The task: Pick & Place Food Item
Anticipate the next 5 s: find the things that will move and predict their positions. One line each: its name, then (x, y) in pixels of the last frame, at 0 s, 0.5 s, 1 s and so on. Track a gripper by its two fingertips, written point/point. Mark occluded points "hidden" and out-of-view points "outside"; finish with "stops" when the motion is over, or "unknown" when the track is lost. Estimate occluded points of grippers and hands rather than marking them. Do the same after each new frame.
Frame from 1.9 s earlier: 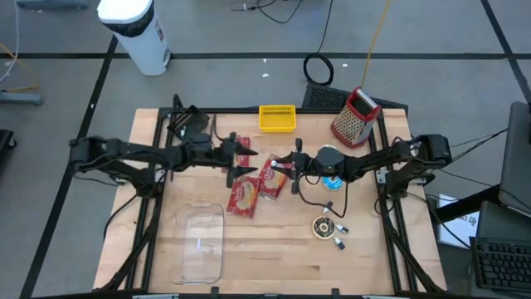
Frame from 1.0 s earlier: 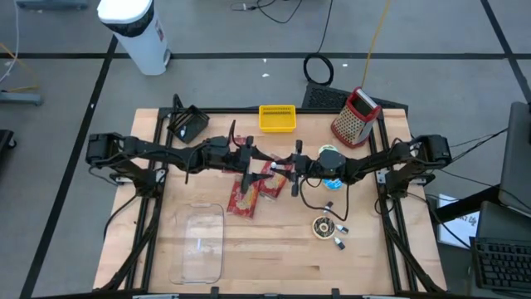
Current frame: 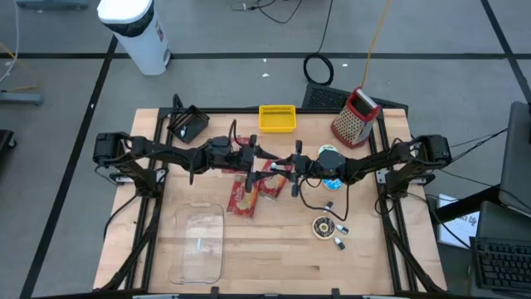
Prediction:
robot's left gripper: (278, 159)/(277, 173) (278, 163)/(277, 169) (276, 160)/(276, 164) (250, 128)/(251, 131) (211, 116)/(213, 118) (189, 114)/(192, 115) (187, 118)/(189, 119) (180, 126)/(183, 126) (180, 126)/(184, 126) (179, 125)/(185, 126) (199, 124)/(204, 126)
robot's right gripper: (271, 168)/(271, 164) (271, 168)/(271, 164) (271, 168)/(271, 163) (271, 172)/(272, 165) (273, 169)/(274, 162) (274, 170)/(275, 163) (274, 170)/(275, 164) (274, 170)/(275, 164) (274, 170)/(275, 164) (274, 169)/(275, 164) (278, 180)/(278, 173)

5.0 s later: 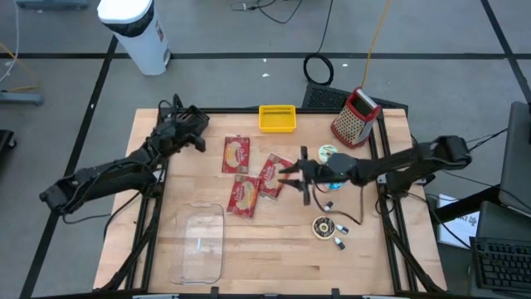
small dark bottle with white cap: (342, 228) (342, 228) (342, 228) (342, 228) (342, 229) (342, 230) (330, 221) (304, 203) (287, 193) stops
robot's left gripper: (199, 124)/(204, 126) (201, 122)/(206, 124) (205, 126)/(210, 128) (209, 129)/(213, 132) (209, 130)/(213, 133) (209, 130)/(214, 133) (213, 132)/(216, 135) (235, 154)/(237, 165) (271, 175)/(270, 195) (285, 185)/(284, 203) (287, 184)/(287, 198)
robot's right gripper: (278, 180)/(278, 173) (314, 225)/(314, 211) (343, 233)/(347, 223) (345, 229)/(348, 221) (344, 232)/(346, 226) (344, 232)/(345, 228) (335, 227)/(336, 224) (299, 198)/(299, 194) (284, 194)/(284, 191) stops

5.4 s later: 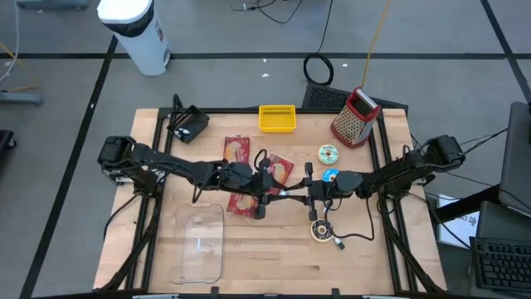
small dark bottle with white cap: (285, 193) (280, 186) (252, 145) hidden hidden hidden hidden hidden hidden hidden hidden
robot's left gripper: (288, 188)/(288, 195) (287, 181)/(287, 185) (254, 140)/(256, 143) (210, 116)/(213, 118) (190, 122)/(194, 122) (188, 123)/(195, 124) (205, 121)/(213, 124) (224, 132)/(226, 141) (226, 128)/(231, 137) stops
robot's right gripper: (284, 195)/(284, 191) (284, 191)/(284, 185) (284, 189)/(284, 181) (284, 189)/(284, 182) (284, 186)/(285, 178) (284, 186)/(285, 178) (284, 186)/(285, 179) (312, 243)/(307, 236) (373, 263)/(377, 261) (339, 236)/(341, 234) (338, 243)/(339, 242)

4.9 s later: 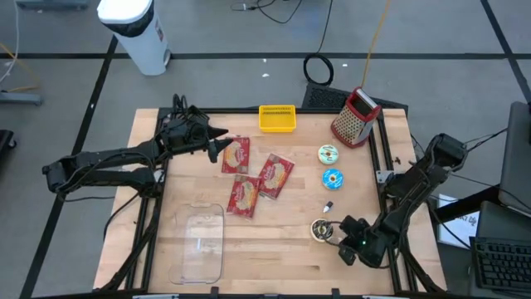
small dark bottle with white cap: (341, 242) (342, 230) hidden hidden hidden hidden hidden (310, 194) (304, 189) (298, 184) (297, 183)
robot's left gripper: (228, 130)/(233, 139) (228, 130)/(233, 139) (228, 130)/(233, 139) (228, 130)/(233, 139) (228, 131)/(233, 139) (228, 131)/(233, 139) (228, 130)/(233, 139) (241, 138)/(243, 150) (268, 160)/(267, 174) (294, 175)/(291, 191) (295, 172)/(294, 187)
robot's right gripper: (339, 246)/(340, 245) (321, 210)/(322, 209) (302, 215)/(303, 206) (349, 231)/(354, 218) (353, 240)/(359, 229) (352, 240)/(355, 234) (343, 239)/(345, 236) (309, 196)/(310, 192) (294, 184)/(295, 180) stops

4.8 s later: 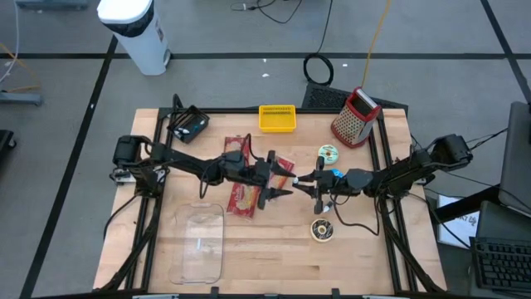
small dark bottle with white cap: (297, 183) (296, 183) (295, 184) (295, 184) (295, 184) (295, 184) (295, 184) (280, 158) hidden hidden hidden
robot's left gripper: (295, 177)/(293, 192) (295, 171)/(294, 187) (296, 172)/(296, 187) (301, 173)/(300, 188) (299, 174)/(298, 189) (299, 175)/(298, 189) (299, 179)/(298, 183) (284, 155)/(284, 158) (236, 125)/(238, 127) (194, 119)/(197, 120) (186, 121)/(189, 121)

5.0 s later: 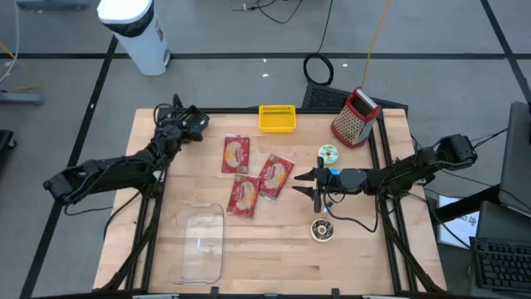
small dark bottle with white cap: (328, 207) (328, 207) (328, 207) (328, 207) (328, 207) (327, 207) (316, 198) (298, 185) (285, 182) (282, 178) (282, 172)
robot's left gripper: (186, 121)/(189, 121) (183, 122)/(191, 122) (181, 122)/(193, 122) (190, 124)/(201, 125) (190, 124)/(201, 125) (190, 125)/(201, 126) (207, 127)/(215, 130) (224, 136)/(226, 146) (247, 158)/(247, 172) (278, 177)/(278, 192) (281, 164)/(285, 176)
robot's right gripper: (293, 186)/(294, 178) (293, 186)/(294, 179) (293, 187)/(294, 179) (317, 210)/(316, 203) (328, 211)/(327, 204) (329, 209)/(328, 203) (317, 205)/(317, 201) (296, 184)/(296, 179) (281, 182)/(282, 177) (278, 184)/(278, 180) (282, 172)/(284, 168)

